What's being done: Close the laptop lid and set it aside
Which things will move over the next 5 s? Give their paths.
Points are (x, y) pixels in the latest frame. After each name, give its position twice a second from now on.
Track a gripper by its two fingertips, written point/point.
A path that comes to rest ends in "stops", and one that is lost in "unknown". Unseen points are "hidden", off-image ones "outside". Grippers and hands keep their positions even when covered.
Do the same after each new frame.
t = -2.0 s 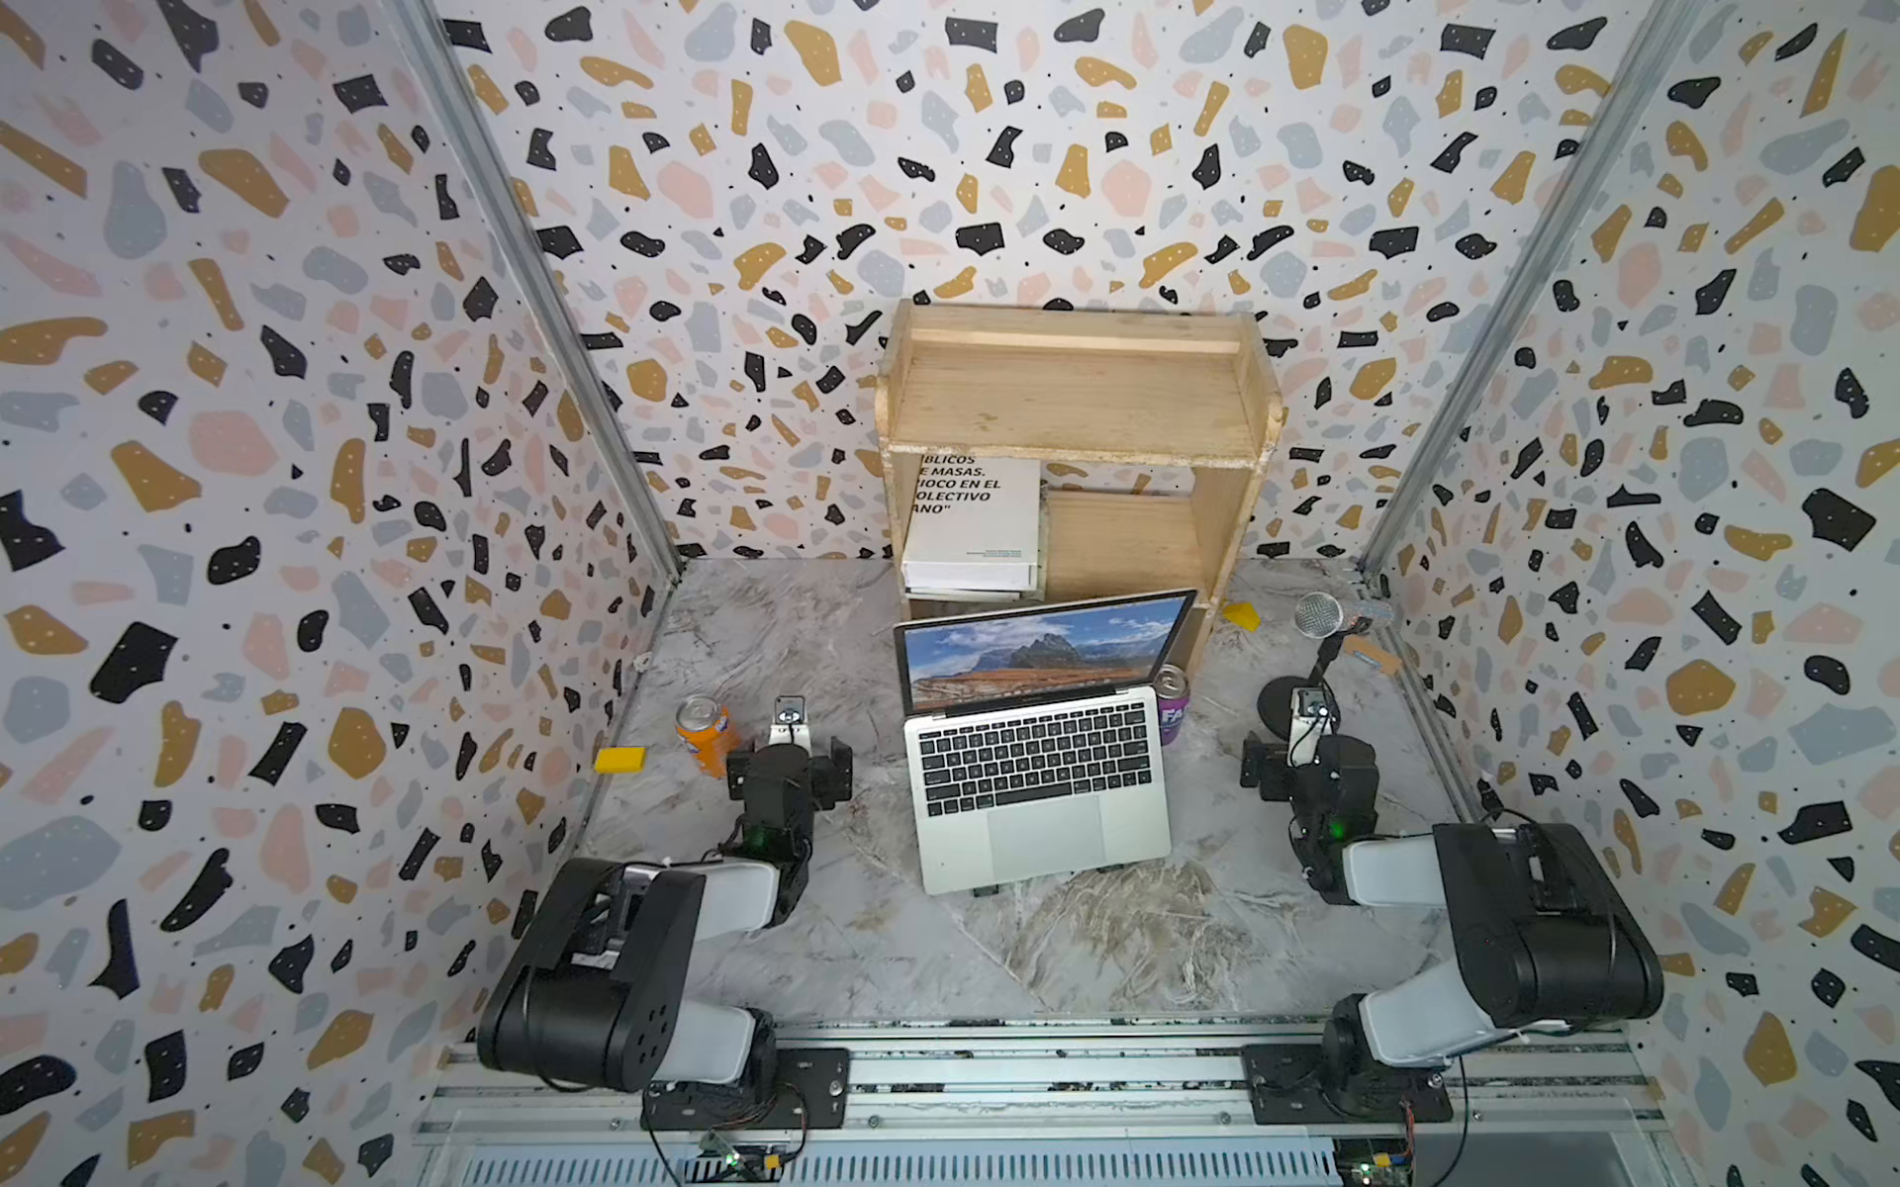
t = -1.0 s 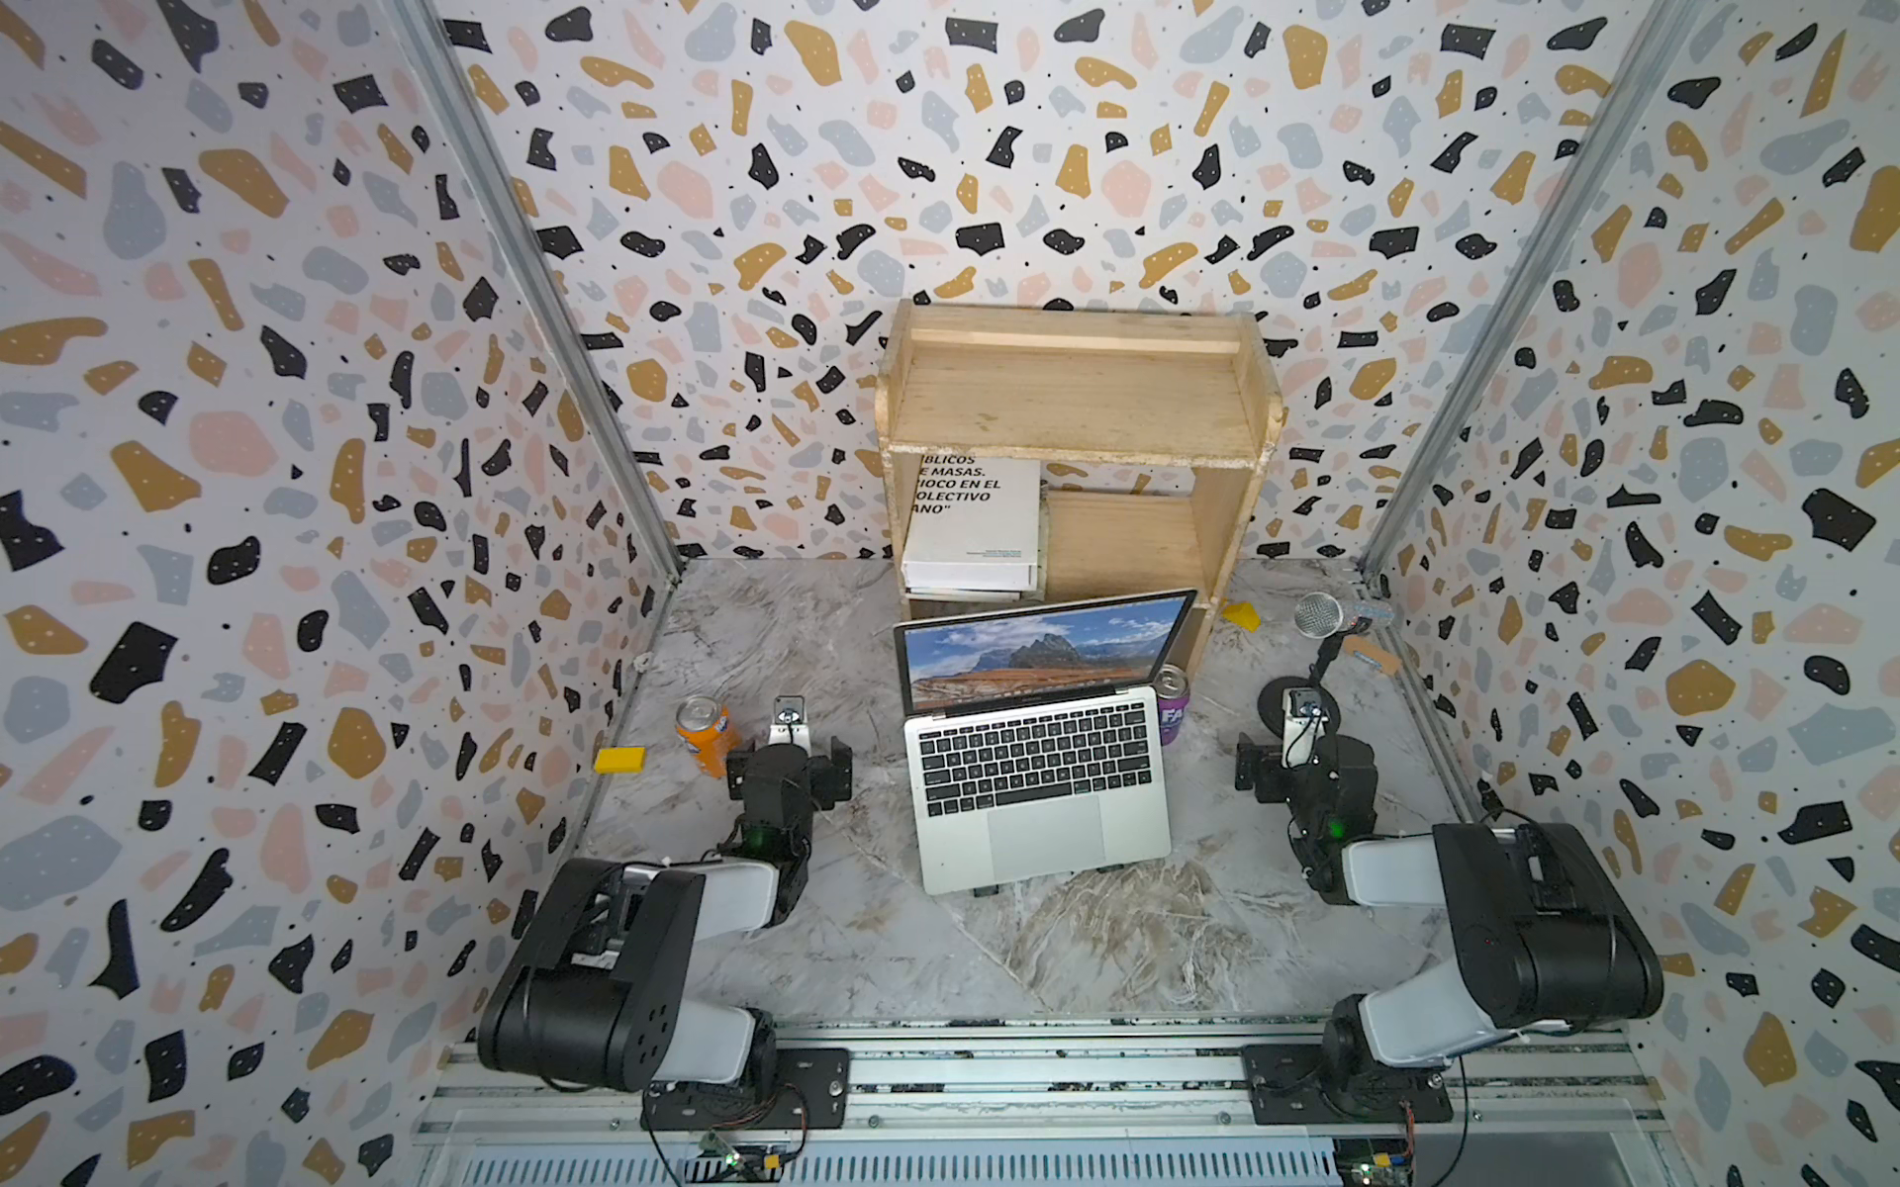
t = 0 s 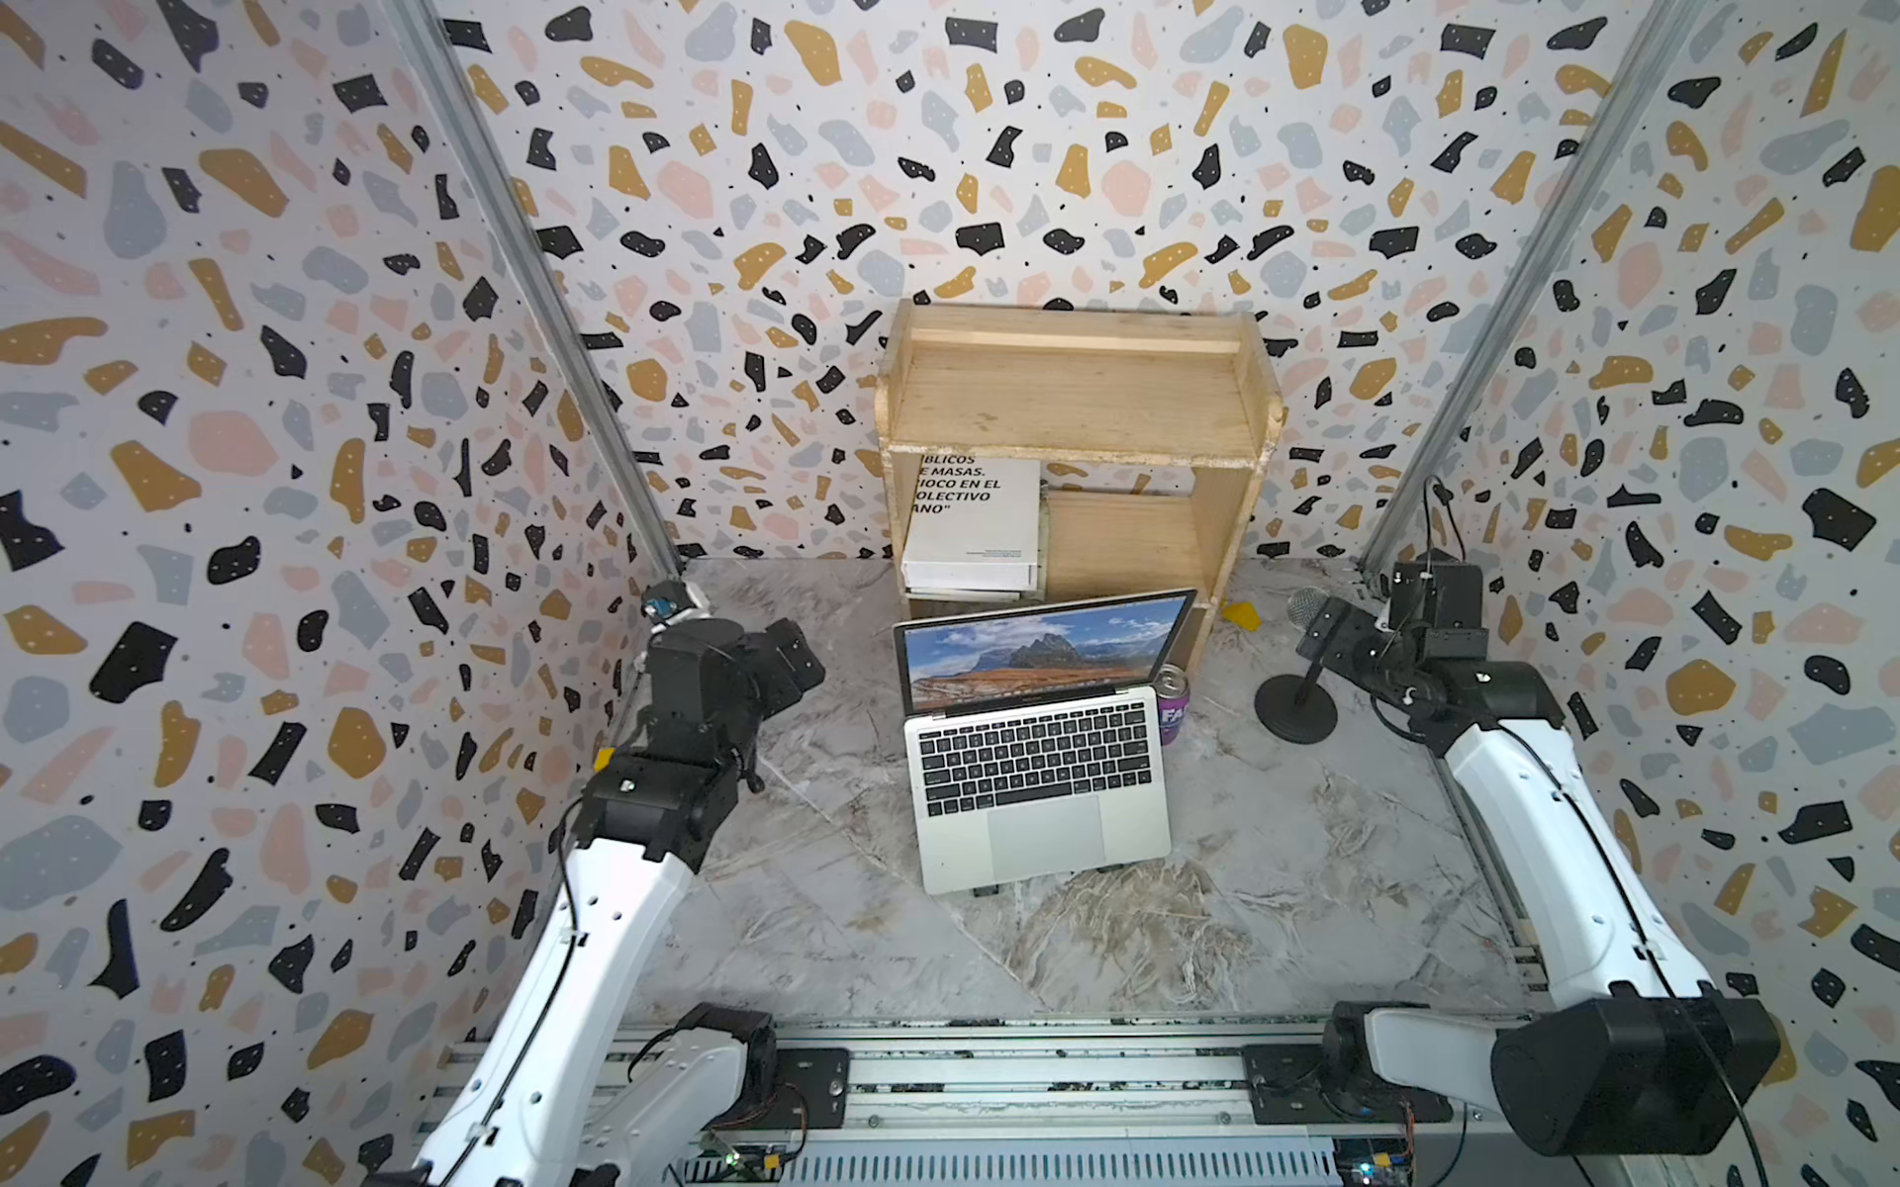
robot's left gripper: (716, 674)/(794, 630) (763, 630)/(829, 572) (822, 627)/(897, 581) (827, 620)/(908, 581) (835, 621)/(919, 588) (848, 638)/(933, 609) (855, 648)/(941, 621) (866, 656)/(952, 632) (872, 669)/(959, 646) (873, 681)/(960, 660) (870, 698)/(957, 678)
robot's right gripper: (1313, 625)/(1382, 664) (1296, 562)/(1348, 608) (1213, 561)/(1270, 595) (1179, 558)/(1242, 587) (1162, 569)/(1227, 594) (1160, 580)/(1225, 604) (1164, 588)/(1229, 611) (1166, 593)/(1232, 616) (1170, 608)/(1237, 631) (1168, 622)/(1234, 644) (1167, 639)/(1233, 661)

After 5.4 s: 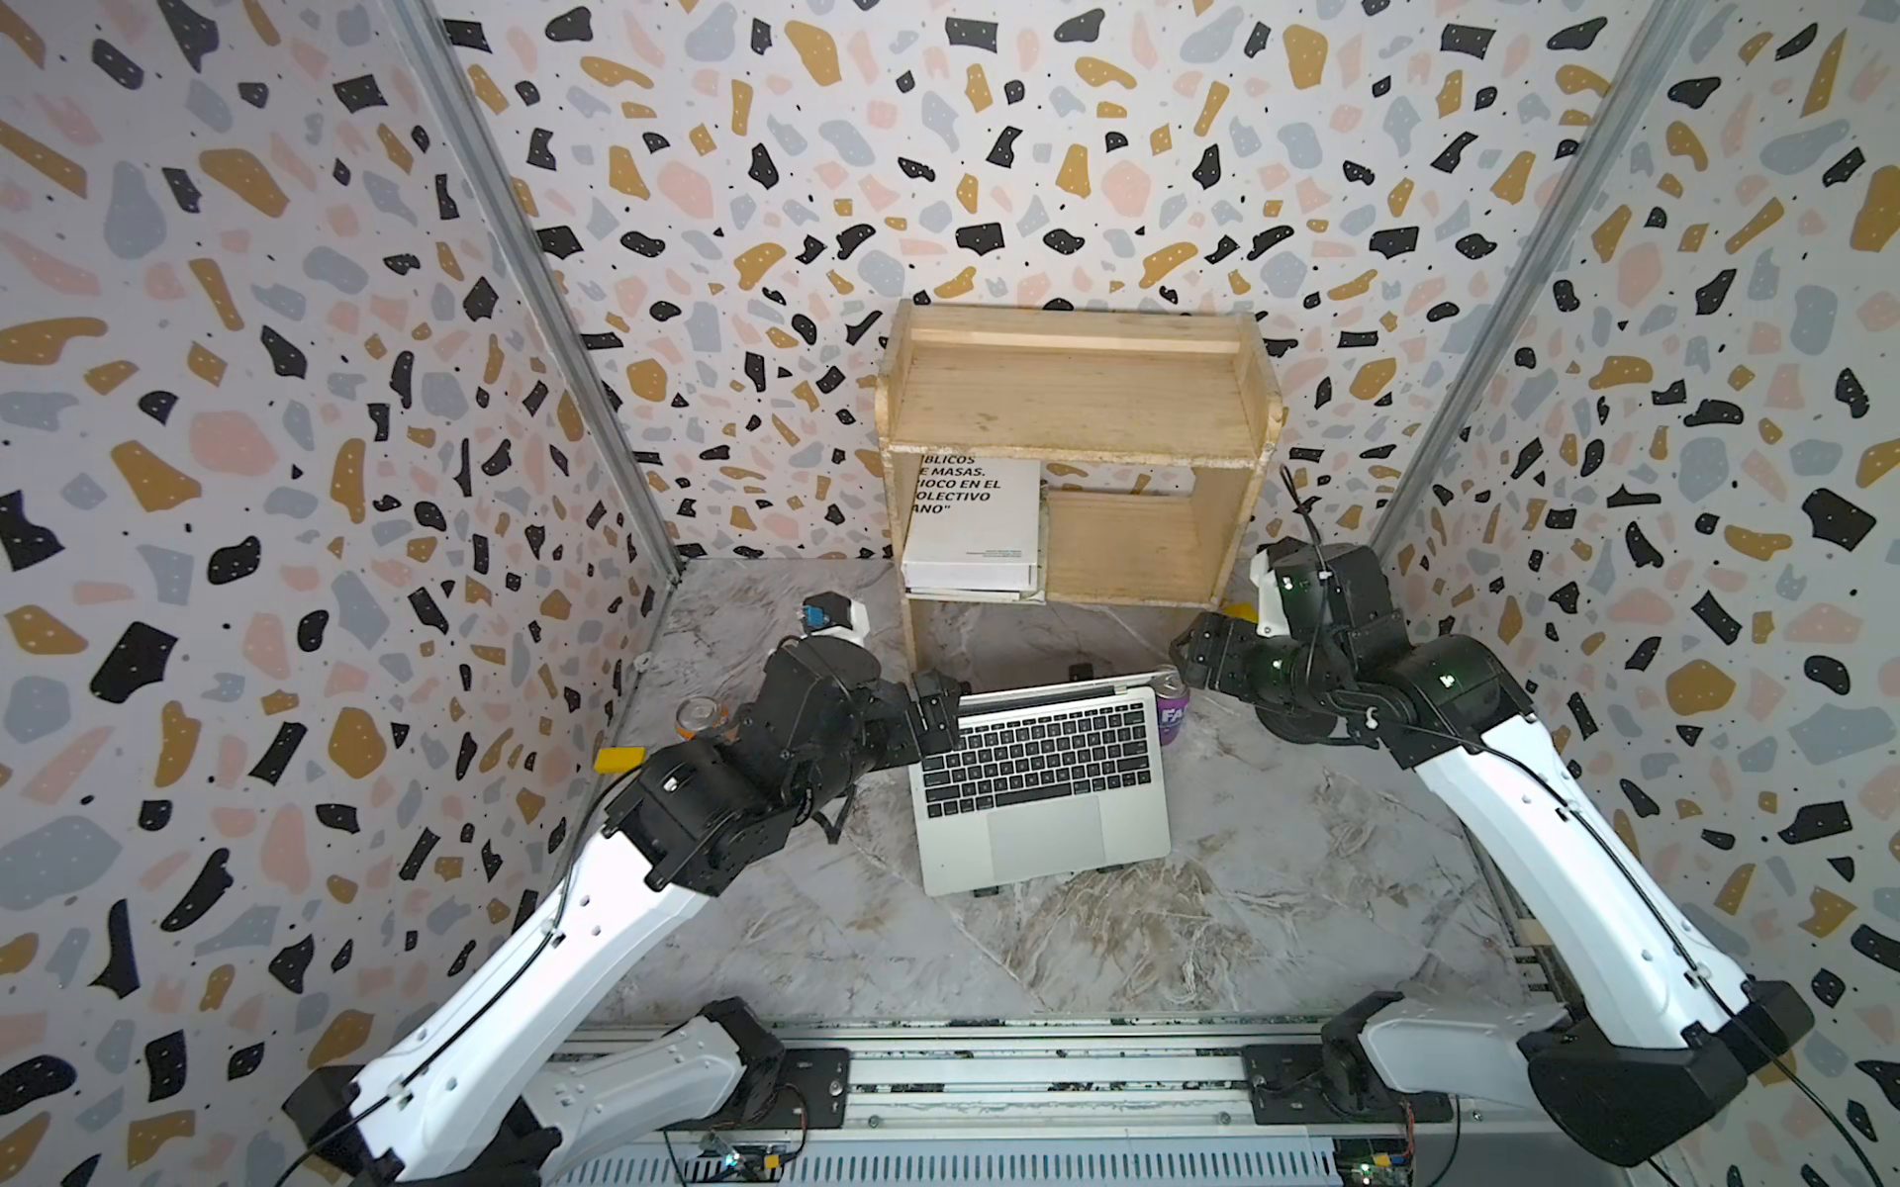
robot's left gripper: (869, 707)/(955, 688) (867, 723)/(952, 705) (871, 737)/(955, 719) (874, 748)/(957, 729) (873, 763)/(953, 744) (873, 777)/(953, 761) (874, 794)/(952, 776) (875, 813)/(953, 795) (877, 825)/(954, 807) (875, 837)/(951, 820) (873, 846)/(949, 829)
robot's right gripper: (1170, 650)/(1236, 671) (1174, 665)/(1240, 686) (1178, 679)/(1244, 699) (1186, 690)/(1251, 710) (1188, 705)/(1252, 726) (1191, 721)/(1256, 742) (1196, 739)/(1259, 761) (1199, 761)/(1262, 783) (1199, 776)/(1261, 800) (1199, 791)/(1260, 815) (1195, 802)/(1256, 827)

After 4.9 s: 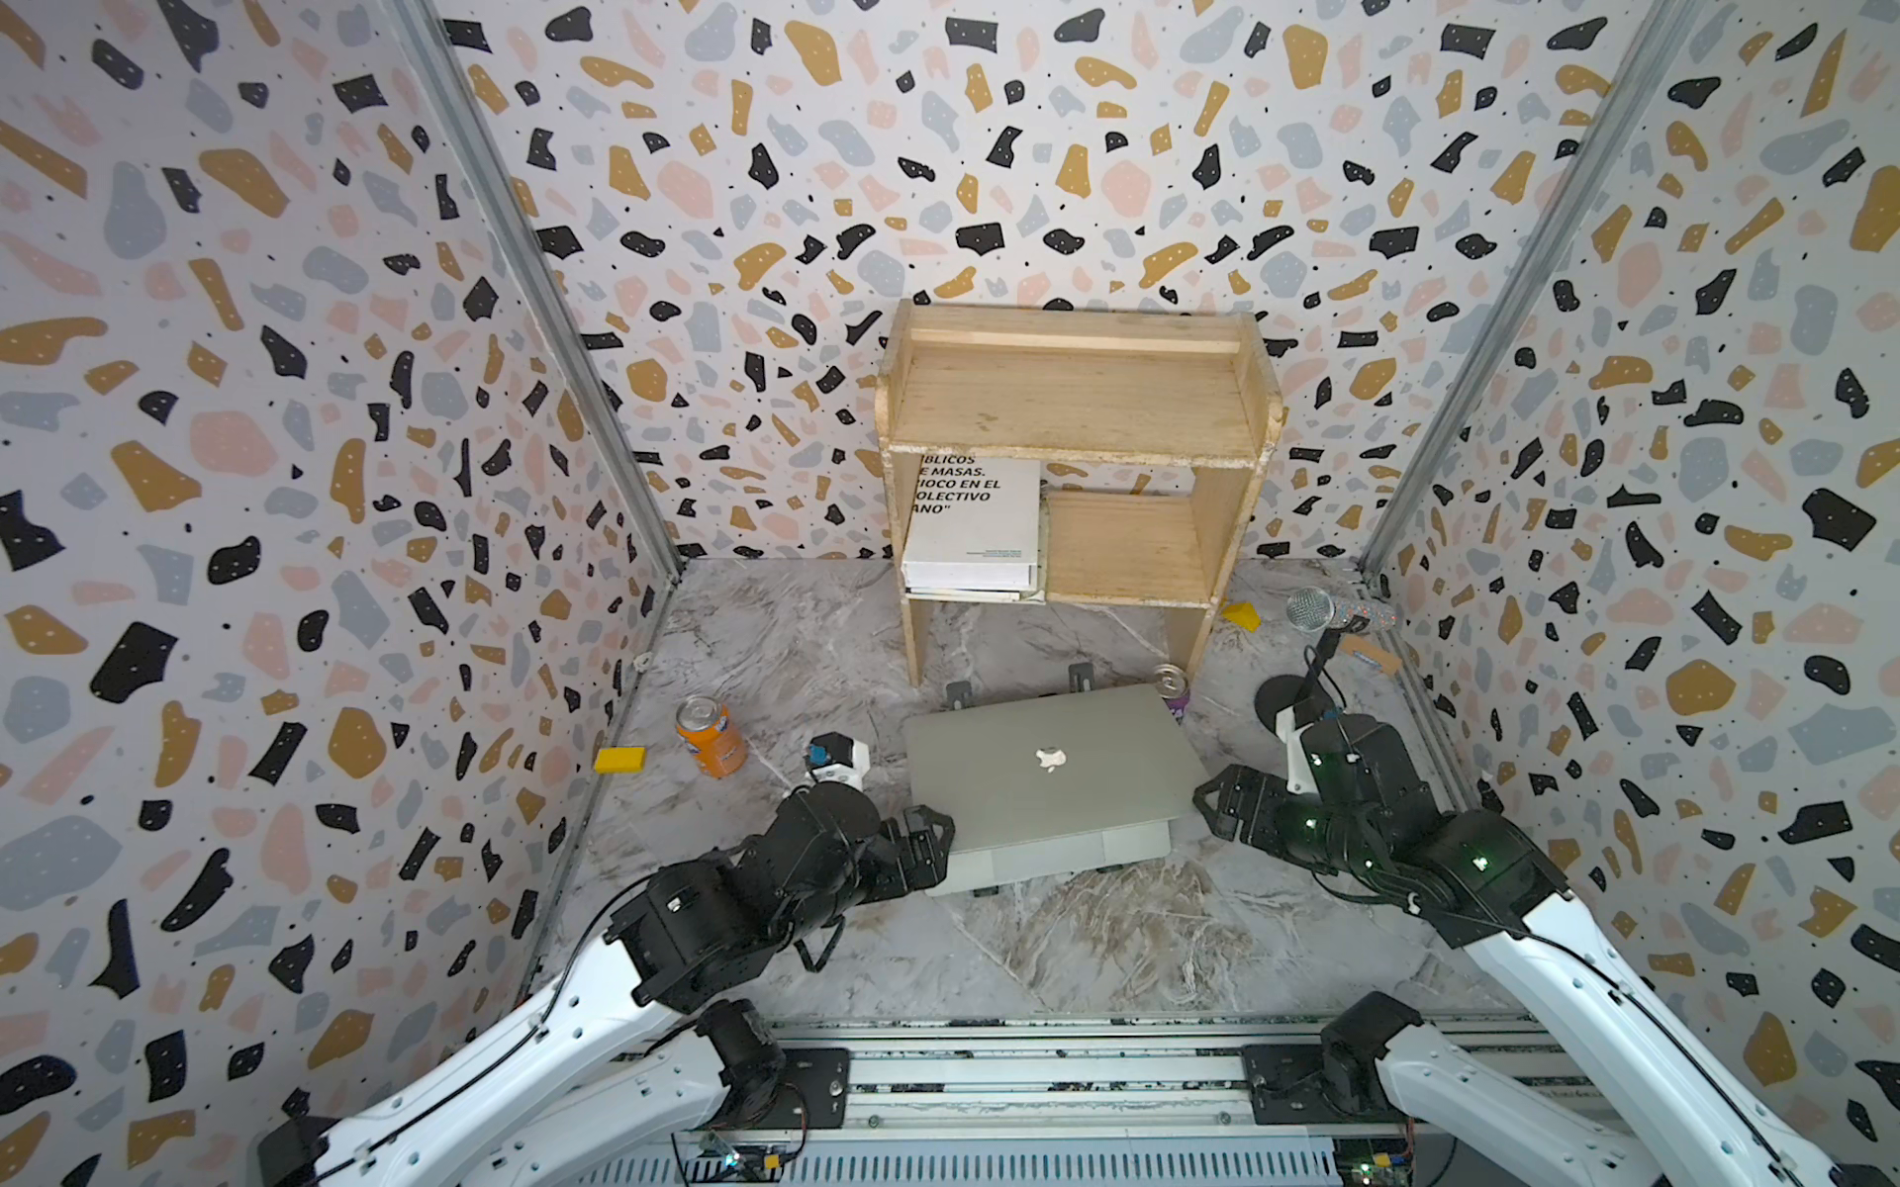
robot's right gripper: (1196, 796)/(1258, 821) (1191, 805)/(1255, 830) (1186, 810)/(1251, 834) (1180, 817)/(1244, 841) (1172, 818)/(1235, 841) (1165, 820)/(1230, 841) (1160, 819)/(1231, 839) (1155, 821)/(1228, 839) (1149, 822)/(1222, 839) (1141, 819)/(1214, 836) (1132, 820)/(1203, 836)

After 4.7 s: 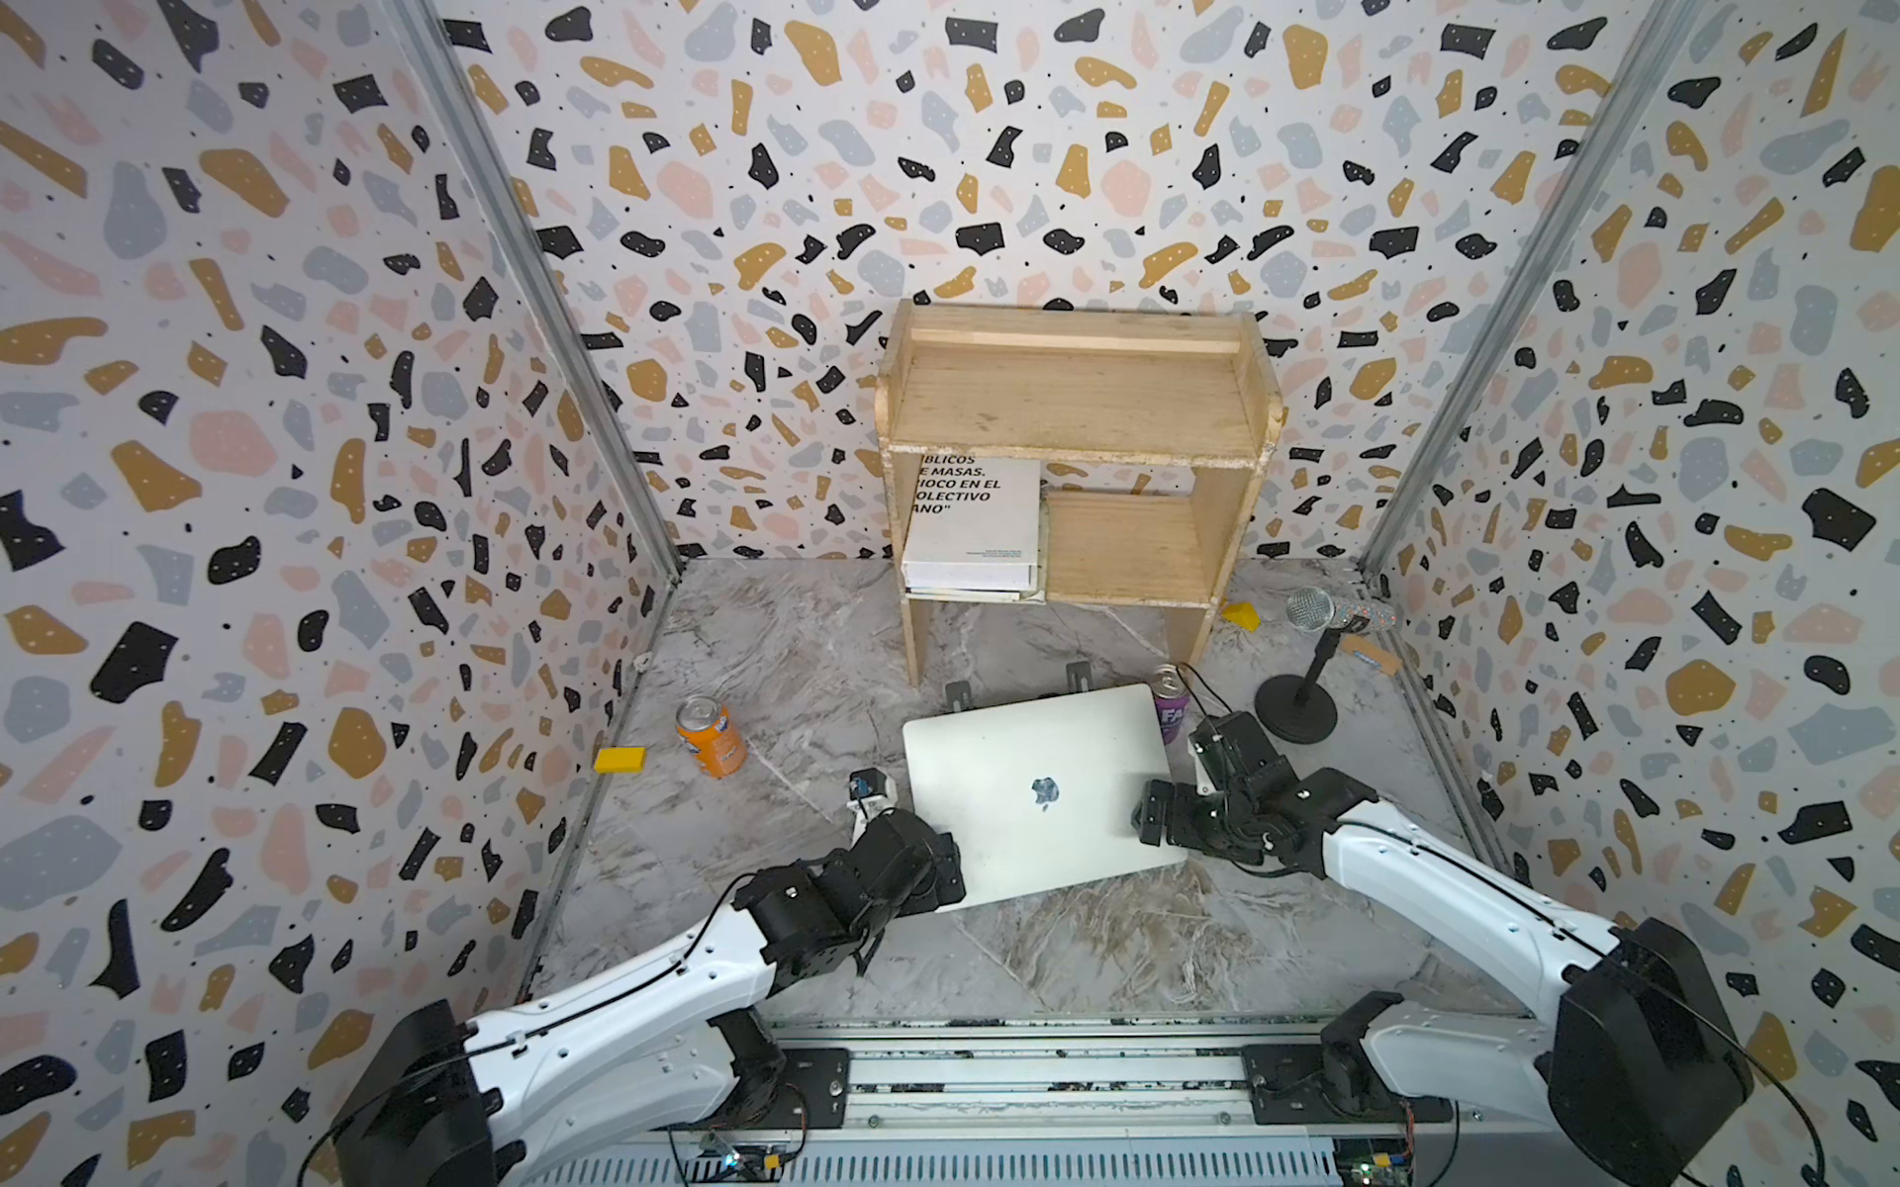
robot's left gripper: (877, 868)/(954, 852) (879, 870)/(956, 855) (879, 868)/(956, 852) (876, 862)/(953, 848) (888, 840)/(964, 836) (917, 826)/(991, 828) (925, 819)/(997, 824) (924, 810)/(998, 816) (917, 806)/(993, 811) (918, 808)/(992, 811) (928, 823)/(999, 829)
robot's right gripper: (1135, 819)/(1207, 836) (1128, 820)/(1199, 836) (1118, 814)/(1188, 828) (1114, 810)/(1185, 822) (1103, 794)/(1170, 802) (1094, 788)/(1158, 794) (1096, 783)/(1157, 789) stops

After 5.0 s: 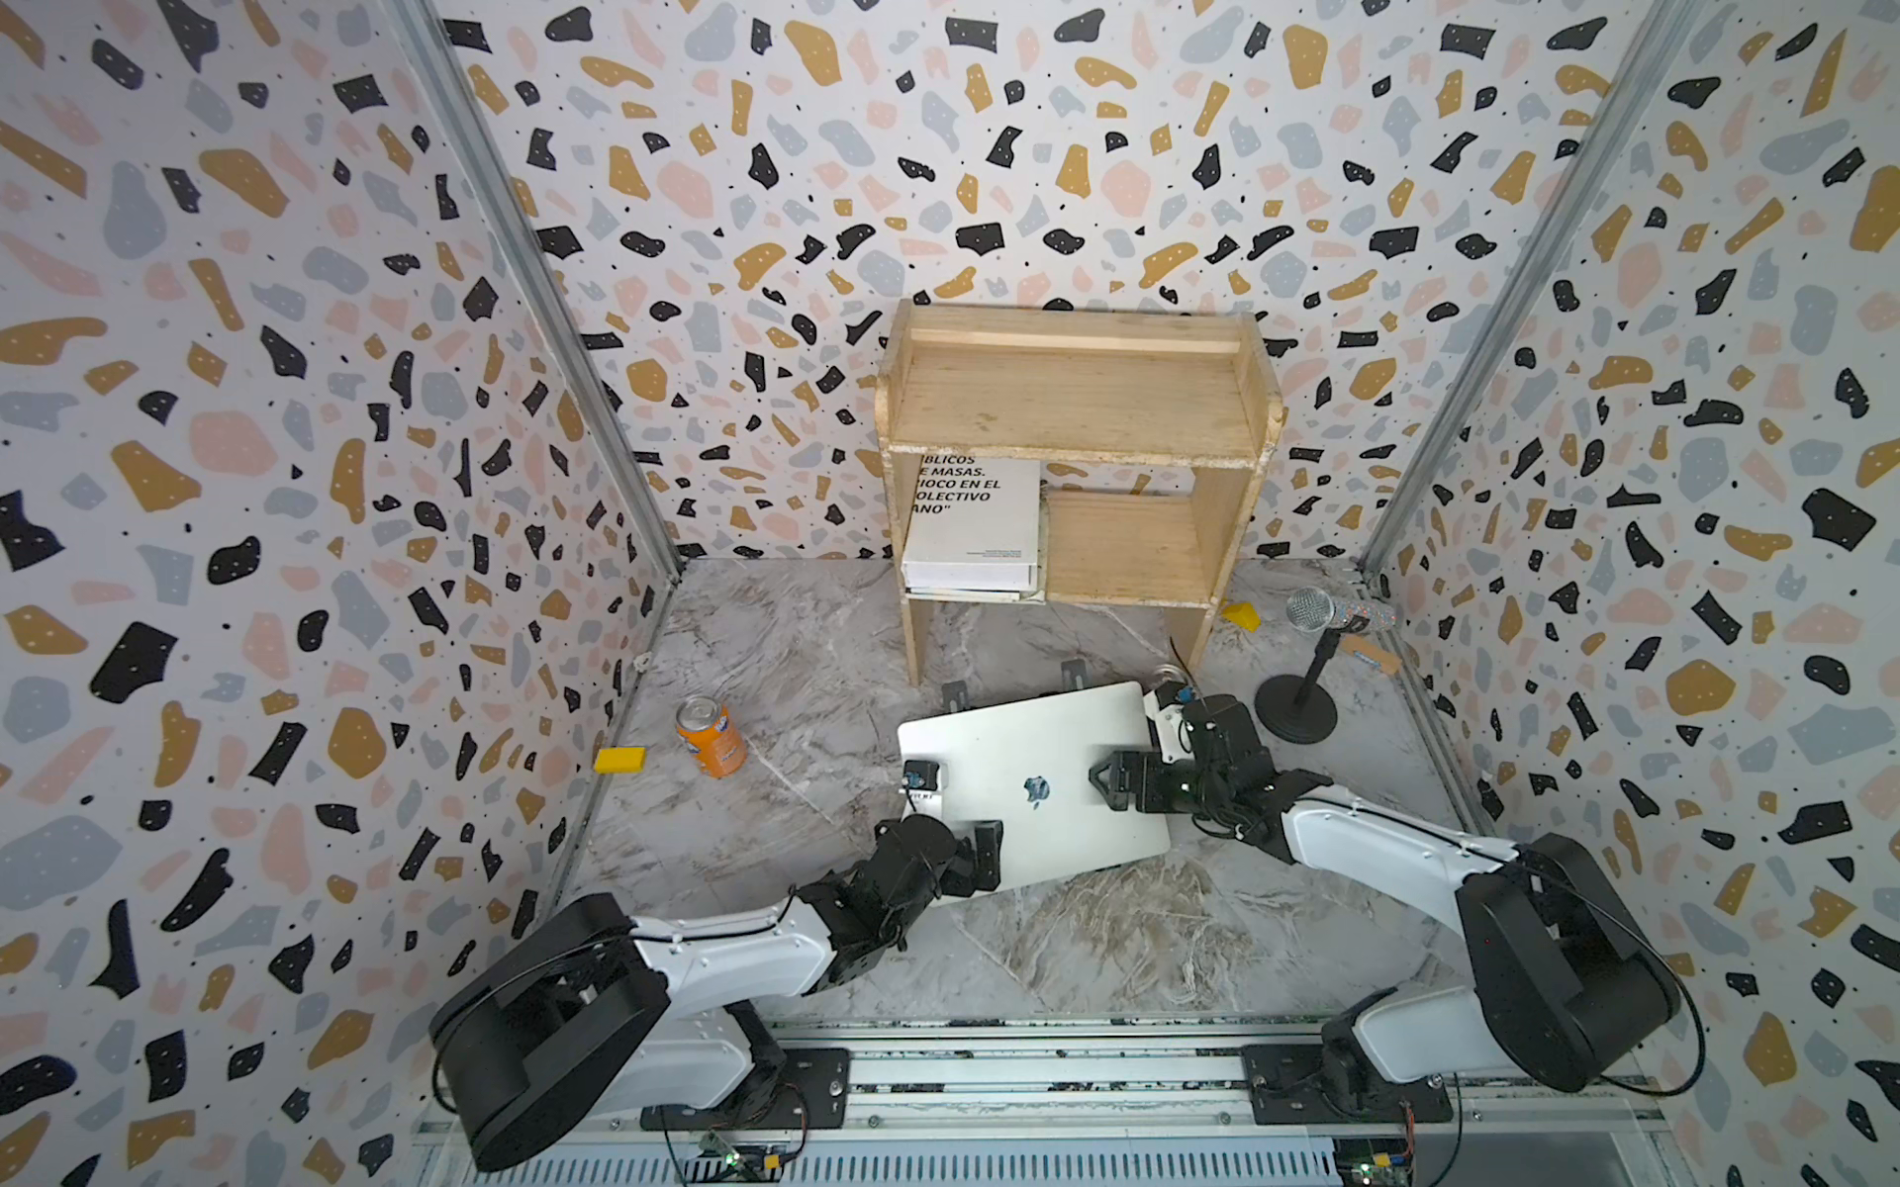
robot's left gripper: (928, 823)/(999, 829) (932, 825)/(1001, 831) (932, 823)/(997, 828) (940, 798)/(1006, 802) (939, 791)/(1005, 796) (935, 787)/(999, 791) (931, 796)/(986, 798) (921, 802)/(970, 801) (929, 805)/(965, 795) (925, 810)/(943, 793) (923, 810)/(935, 787)
robot's right gripper: (1090, 777)/(1146, 781) (1089, 779)/(1143, 785) (1091, 783)/(1139, 789) (1096, 788)/(1147, 796) (1102, 787)/(1151, 796) (1106, 779)/(1149, 788) (1113, 777)/(1152, 787) (1111, 771)/(1140, 784) (1107, 770)/(1128, 784) (1119, 769)/(1131, 784) (1128, 769)/(1134, 781)

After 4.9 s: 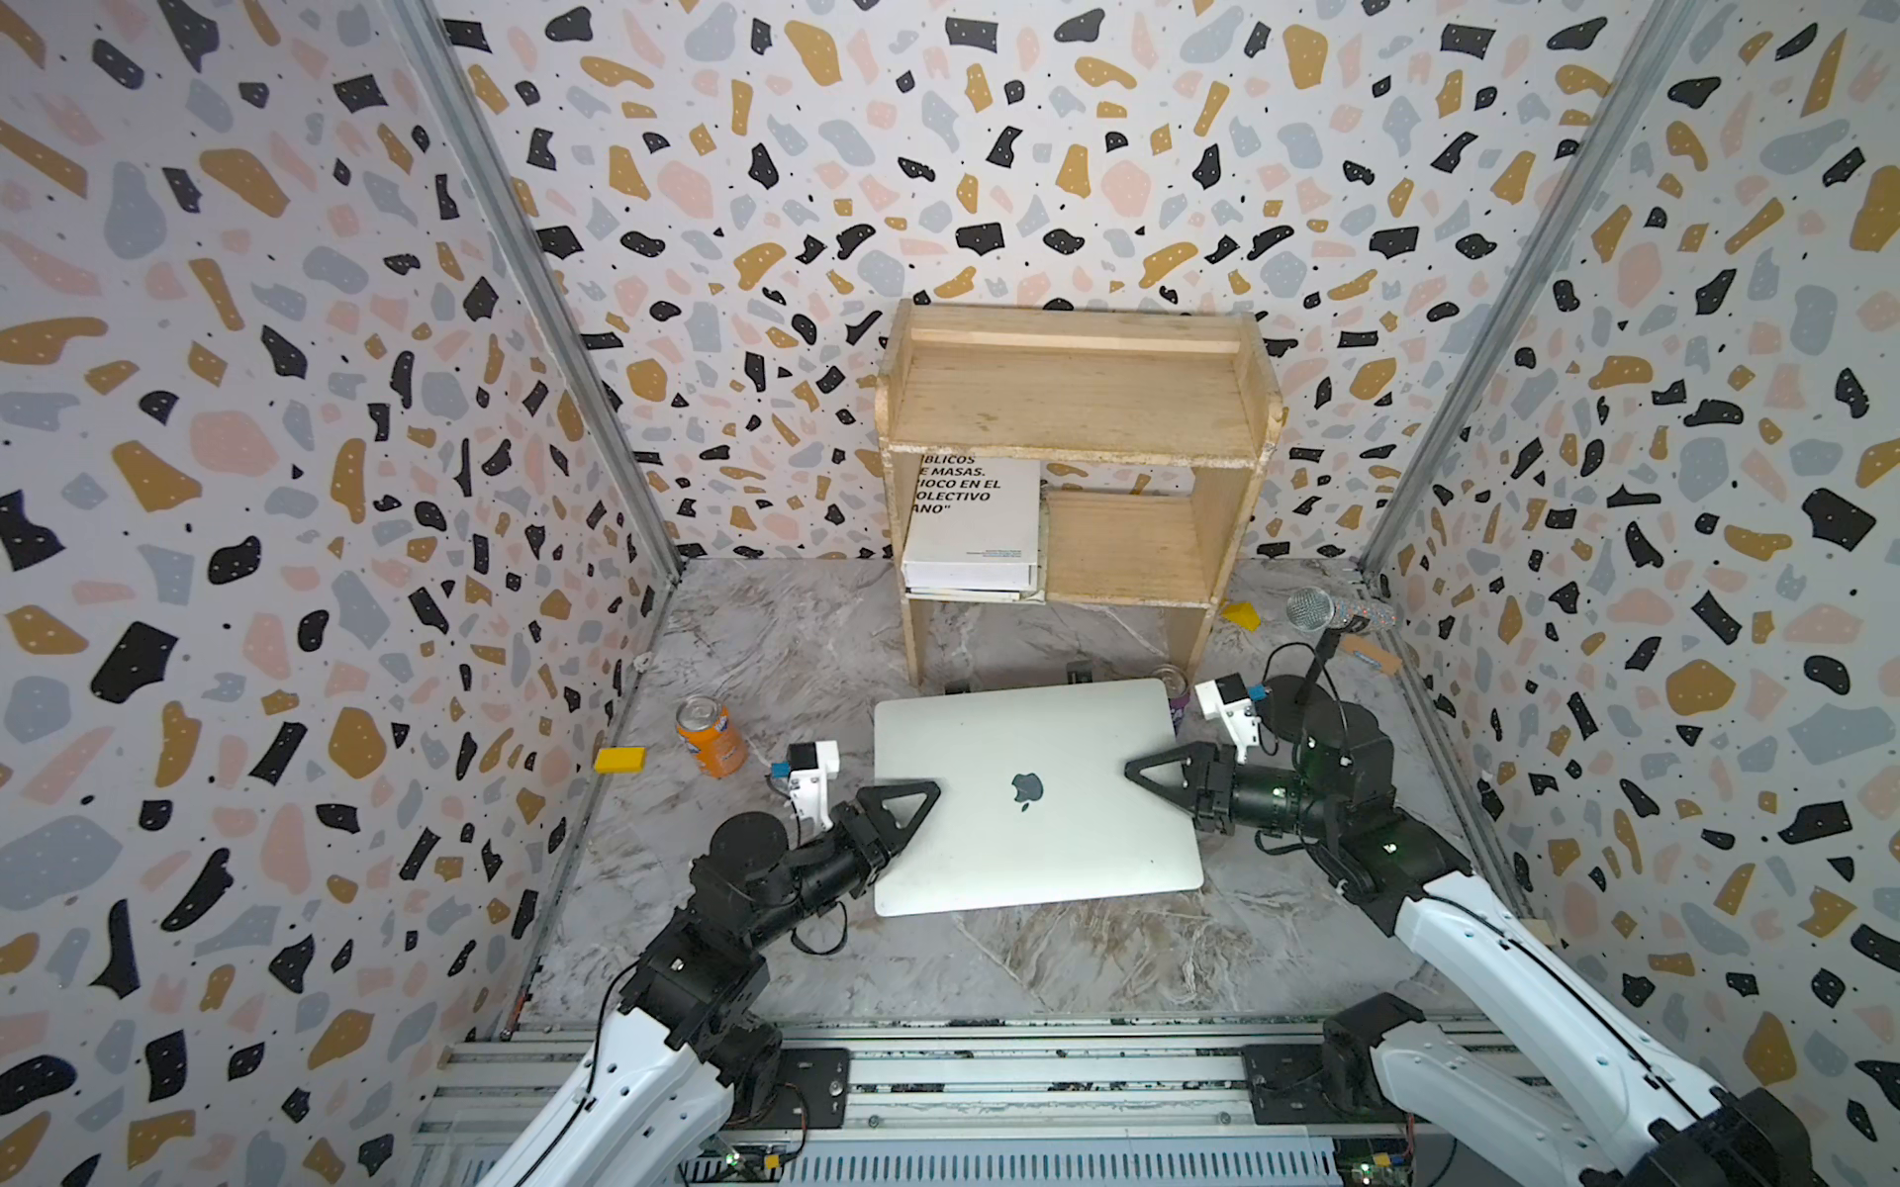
silver laptop: (1033, 795) (1038, 795) (1041, 788) (1056, 786) (1074, 755) (1088, 691) (1100, 615) (1104, 546) (1104, 491) (1102, 479) (1101, 475)
robot's left gripper: (923, 810)/(936, 788) (927, 813)/(936, 786) (934, 809)/(943, 781) (935, 810)/(945, 782) (942, 797)/(947, 781) (952, 707)/(953, 700) (965, 639)/(965, 630) (970, 554)/(970, 545) (975, 501)/(974, 491) (978, 485)/(977, 475) (977, 482)/(976, 472)
robot's right gripper: (1126, 769)/(1133, 781) (1146, 761)/(1149, 771) (1153, 752)/(1154, 758) (1168, 748)/(1169, 754) (1185, 729)/(1185, 736) (1203, 658)/(1202, 667) (1216, 593)/(1214, 603) (1222, 515)/(1219, 526) (1222, 472)/(1218, 484) (1220, 459)/(1217, 471) (1220, 436)/(1201, 498)

